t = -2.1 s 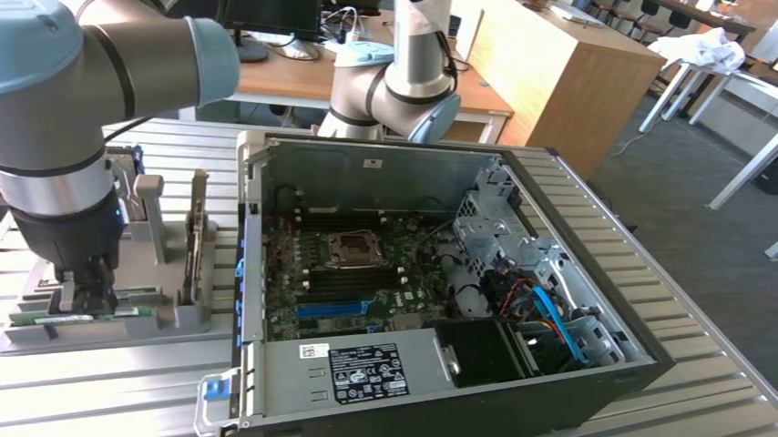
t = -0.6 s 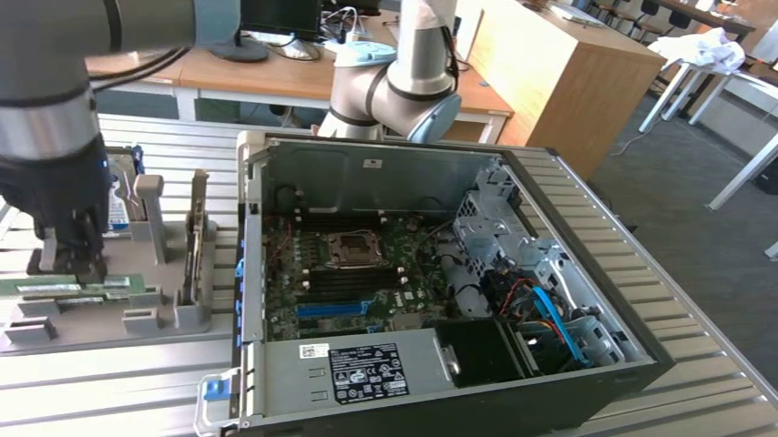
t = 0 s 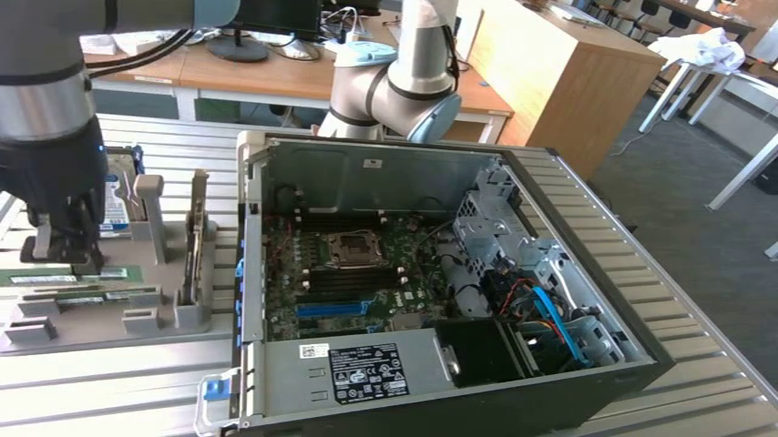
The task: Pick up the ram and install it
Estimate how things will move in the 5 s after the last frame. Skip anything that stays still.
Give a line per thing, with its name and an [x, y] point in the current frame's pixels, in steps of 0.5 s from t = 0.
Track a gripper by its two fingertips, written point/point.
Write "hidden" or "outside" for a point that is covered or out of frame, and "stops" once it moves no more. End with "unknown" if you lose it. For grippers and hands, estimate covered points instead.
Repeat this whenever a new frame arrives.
green RAM stick: [64, 277] [59, 268] [55, 258] [51, 248] [48, 239] [44, 230] [41, 222] [39, 218] [38, 214] [36, 209] [34, 205]
gripper: [88, 270]/[88, 272] [85, 263]/[85, 264] [82, 253]/[81, 255] [77, 242]/[77, 243] [74, 232]/[73, 233] [70, 222]/[70, 224] [68, 215]/[67, 216] [65, 207]/[64, 209] [63, 201]/[62, 203] stops

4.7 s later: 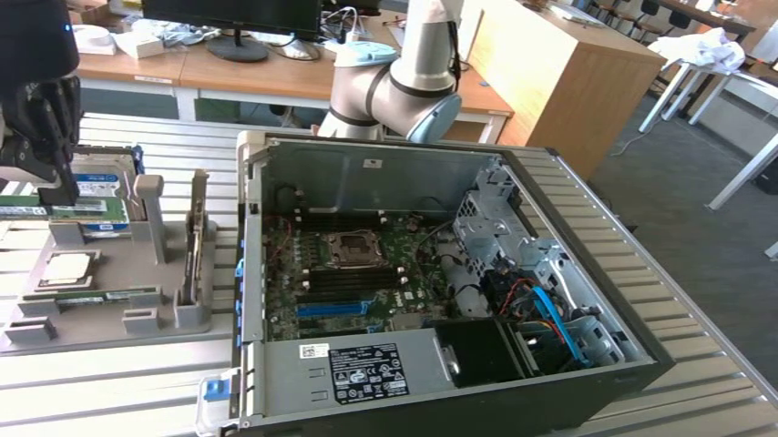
green RAM stick: [35, 208] [33, 204] [32, 200] [35, 200] [39, 200] [43, 199] [47, 199] [50, 198] [52, 198] [55, 197] [63, 197]
gripper: [62, 200]/[61, 201] [61, 197]/[61, 198] [59, 192]/[59, 193] [59, 191]/[58, 192] [60, 190]/[59, 192] [67, 191]/[66, 192] [75, 191]/[75, 192] [77, 191]/[76, 192] [76, 189]/[75, 190] [80, 189]/[79, 190] [92, 189]/[91, 190]

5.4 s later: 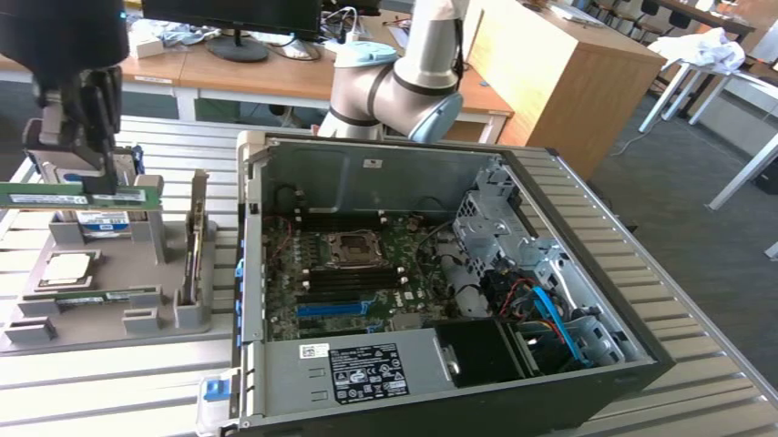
green RAM stick: [73, 197] [87, 197] [101, 198] [115, 198] [131, 198] [146, 198] [162, 198] [176, 198] [191, 199] [206, 199] [222, 199]
gripper: [102, 189]/[102, 190] [116, 190]/[116, 191] [131, 190]/[131, 191] [146, 190]/[146, 192] [161, 191]/[161, 192] [175, 191]/[175, 192] [188, 192]/[188, 193] [203, 192]/[202, 193] [217, 192]/[217, 193] [232, 193]/[232, 194] [251, 193]/[251, 194]

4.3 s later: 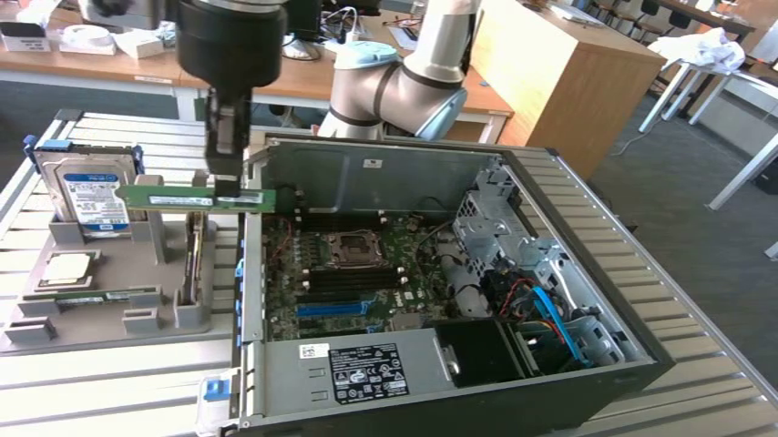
green RAM stick: [199, 199] [215, 199] [232, 199] [248, 199] [262, 199] [275, 199] [289, 200] [304, 200] [318, 200] [332, 200] [345, 201]
gripper: [226, 193]/[226, 194] [243, 193]/[243, 194] [259, 193]/[259, 195] [273, 194]/[273, 195] [286, 194]/[286, 195] [299, 194]/[299, 196] [313, 195]/[313, 196] [327, 195]/[328, 196] [342, 196]/[342, 197] [355, 196]/[356, 197] [369, 196]/[369, 198]

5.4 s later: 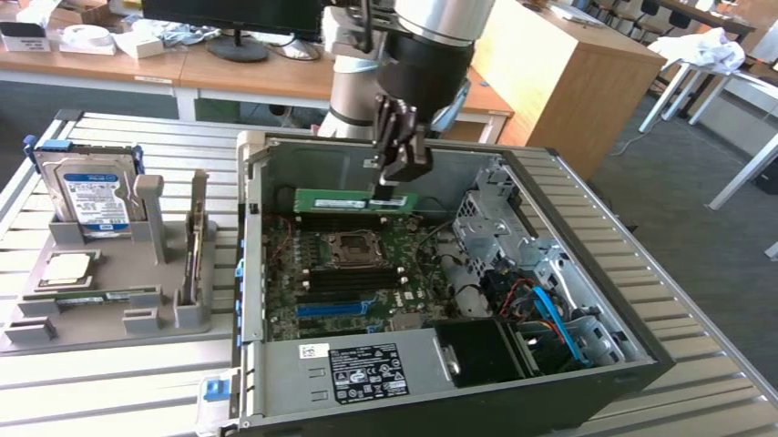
green RAM stick: [356, 202] [366, 202] [375, 202] [381, 202] [383, 202] [382, 200] [381, 197] [378, 193] [377, 189] stops
gripper: [379, 197]/[379, 198] [390, 197]/[390, 198] [400, 197]/[400, 198] [405, 198]/[406, 199] [406, 198]/[407, 199] [405, 196]/[406, 197] [404, 193]/[404, 194] [401, 189]/[401, 190] [398, 184]/[399, 185] stops

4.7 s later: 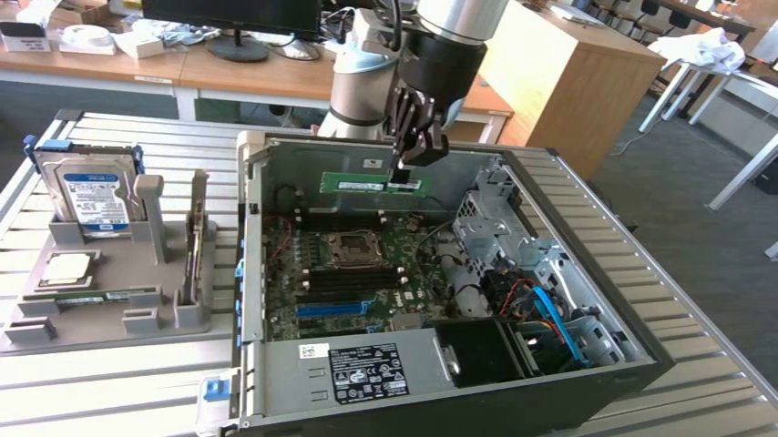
green RAM stick: [374, 185] [374, 188] [373, 191] [371, 197] [370, 203] [370, 206] stops
gripper: [396, 180]/[396, 181] [396, 182]/[396, 183] [394, 188]/[394, 189] [392, 194]/[392, 195] [391, 200]/[391, 201] stops

